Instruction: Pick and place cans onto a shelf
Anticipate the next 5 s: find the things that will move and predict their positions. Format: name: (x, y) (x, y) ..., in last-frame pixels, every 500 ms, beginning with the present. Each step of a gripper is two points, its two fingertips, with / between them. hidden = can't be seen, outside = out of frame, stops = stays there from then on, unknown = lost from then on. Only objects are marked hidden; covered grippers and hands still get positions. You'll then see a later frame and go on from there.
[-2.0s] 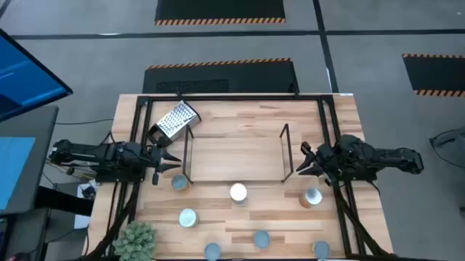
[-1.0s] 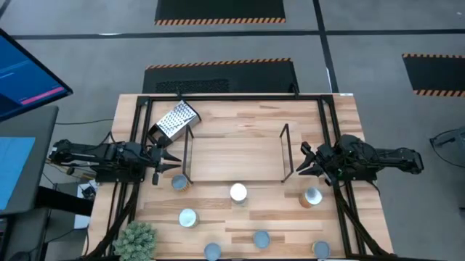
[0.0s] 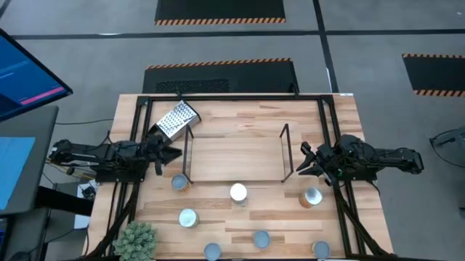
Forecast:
robot's left gripper: (182, 150)/(182, 152) (181, 151)/(182, 154) (181, 145)/(182, 148) (182, 147)/(183, 150) (160, 121)/(161, 125) (156, 107)/(157, 111) (182, 95)/(184, 100) (204, 107)/(204, 112) (221, 113)/(222, 117) (227, 126)/(228, 131) (232, 134)/(233, 143)
robot's right gripper: (299, 174)/(296, 170) (301, 173)/(298, 169) (302, 174)/(299, 170) (296, 166)/(294, 162) (322, 128)/(324, 122) (322, 112)/(322, 108) (312, 122)/(312, 118) (313, 152)/(314, 149) (314, 157)/(314, 153) (318, 164)/(319, 161) (318, 182)/(321, 175)

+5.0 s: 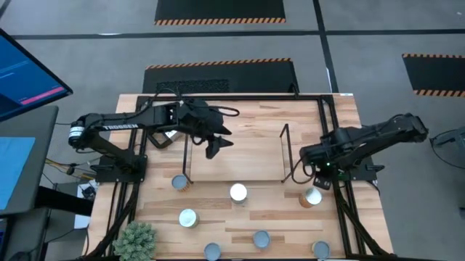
orange-labelled can: (310, 198) (310, 198) (310, 199) (313, 199) (322, 210) (280, 159) (255, 135) (266, 142) stops
robot's left gripper: (232, 134)/(233, 143) (231, 141)/(232, 150) (231, 142)/(233, 152) (231, 140)/(233, 150) (232, 138)/(234, 148) (219, 126)/(222, 137) (217, 125)/(220, 135) (215, 121)/(219, 132) stops
robot's right gripper: (318, 182)/(321, 175) (315, 192)/(317, 183) (315, 193)/(317, 189) (321, 191)/(321, 191) (329, 197)/(329, 197) (290, 147)/(290, 147) (265, 127)/(265, 127) (271, 136)/(271, 136) (270, 134)/(270, 134) (269, 136)/(269, 136) (270, 138)/(270, 135)

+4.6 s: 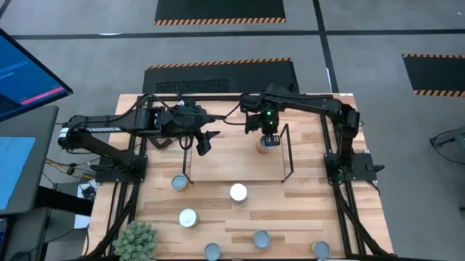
pale can with silver lid: (238, 194) (238, 194) (238, 194) (238, 194) (238, 194) (238, 194) (238, 194) (238, 194) (238, 196) (237, 187) (249, 180)
robot's left gripper: (215, 121)/(219, 131) (215, 121)/(219, 131) (215, 121)/(219, 132) (213, 119)/(217, 130) (199, 123)/(205, 133) (178, 138)/(181, 149) (171, 142)/(174, 153) stops
robot's right gripper: (270, 136)/(270, 135) (269, 138)/(269, 135) (267, 127)/(266, 122) (268, 136)/(267, 131) (244, 161)/(243, 155) (233, 178)/(233, 172) (232, 188)/(234, 179) (232, 190)/(233, 181) (239, 192)/(241, 183) (241, 179)/(241, 179) (245, 165)/(245, 165)

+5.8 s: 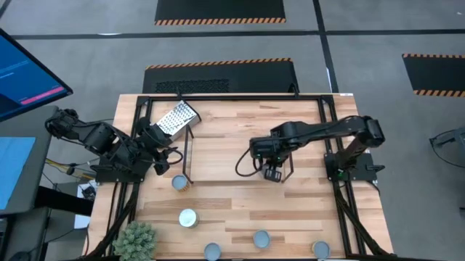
robot's left gripper: (172, 136)/(178, 147) (173, 136)/(178, 147) (173, 136)/(178, 147) (173, 136)/(178, 147) (173, 133)/(178, 144) (173, 133)/(178, 143) (173, 132)/(178, 143) (173, 132)/(178, 143) (173, 156)/(176, 167) (182, 196)/(186, 206) (180, 215)/(188, 223)
robot's right gripper: (271, 163)/(271, 163) (270, 161)/(271, 159) (270, 157)/(270, 154) (271, 162)/(271, 159) (279, 180)/(279, 177) (278, 177)/(279, 174) (276, 172)/(276, 169) (273, 183)/(273, 180) (239, 171)/(239, 168) (243, 145)/(244, 142) (251, 142)/(251, 139)

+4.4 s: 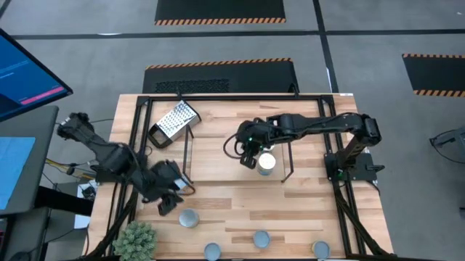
green-labelled can: (189, 218) (189, 218) (189, 218) (189, 218) (189, 218) (189, 218) (189, 219) (198, 218) (216, 199) (230, 158) (233, 146)
robot's left gripper: (181, 191)/(184, 201) (180, 213)/(187, 222) (179, 210)/(188, 217) (177, 210)/(185, 217) (178, 210)/(185, 217) (178, 210)/(186, 217) (180, 212)/(186, 219) (189, 216)/(189, 216) (213, 190)/(213, 190) (224, 149)/(224, 149) (230, 137)/(230, 137)
robot's right gripper: (241, 148)/(242, 145) (250, 143)/(251, 140) (251, 142)/(251, 139) (253, 141)/(253, 138) (253, 141)/(253, 138) (253, 142)/(253, 139) (254, 142)/(254, 139) (258, 141)/(258, 138) (286, 132)/(286, 129) (304, 125)/(305, 122) (307, 127)/(308, 125)

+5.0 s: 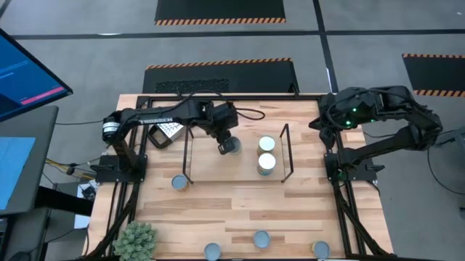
green-labelled can: (233, 146) (240, 147) (241, 147) (241, 147) (242, 146) (242, 146) (242, 146) (246, 146) stops
robot's left gripper: (230, 137)/(230, 137) (237, 138)/(237, 138) (240, 137)/(240, 137) (240, 138)/(240, 138) (239, 134)/(241, 137) (221, 136)/(221, 139) (232, 139)/(233, 142) (231, 142)/(232, 145) (232, 144)/(233, 147) (246, 131)/(246, 134) (252, 140)/(252, 144)

